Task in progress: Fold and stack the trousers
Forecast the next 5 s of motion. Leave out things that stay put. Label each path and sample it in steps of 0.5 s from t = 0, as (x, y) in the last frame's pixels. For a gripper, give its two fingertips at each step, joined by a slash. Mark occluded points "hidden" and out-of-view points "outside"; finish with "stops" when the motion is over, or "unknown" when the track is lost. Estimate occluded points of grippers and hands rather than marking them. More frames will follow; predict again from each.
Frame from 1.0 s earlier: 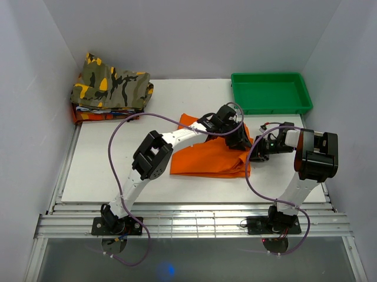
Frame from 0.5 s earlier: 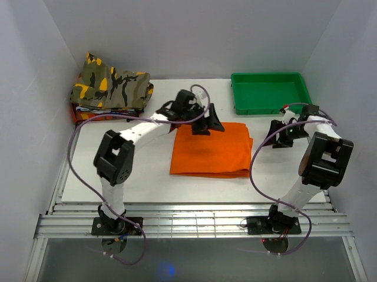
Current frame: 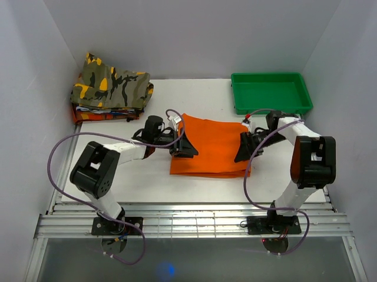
orange trousers: (211, 148) (210, 148) (210, 148) (210, 148) (205, 145) (202, 141) (197, 128) (192, 91) (146, 51) (115, 69) (115, 79)
robot's left gripper: (193, 156)/(198, 153) (186, 159)/(191, 154) (167, 142)/(179, 140) (159, 154)/(173, 150) (166, 157)/(178, 152) (172, 152)/(172, 152) (167, 137)/(167, 137) (161, 99)/(161, 99) (112, 67)/(112, 67) (77, 82)/(77, 82) (80, 93)/(82, 92)
robot's right gripper: (234, 161)/(242, 159) (234, 167)/(240, 171) (246, 157)/(261, 160) (235, 165)/(248, 172) (231, 164)/(237, 168) (230, 161)/(232, 161) (224, 144)/(226, 144) (214, 105)/(216, 105) (172, 69)/(174, 68) (139, 90)/(141, 89) (142, 87)/(157, 80)

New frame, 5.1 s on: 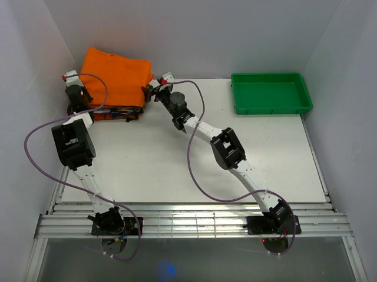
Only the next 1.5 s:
robot's left gripper: (79, 92)/(83, 91) (62, 92)/(80, 86) (121, 104)/(138, 105) unknown
robot's right gripper: (143, 86)/(158, 79) (181, 53)/(198, 46) (243, 109)/(260, 104) unknown

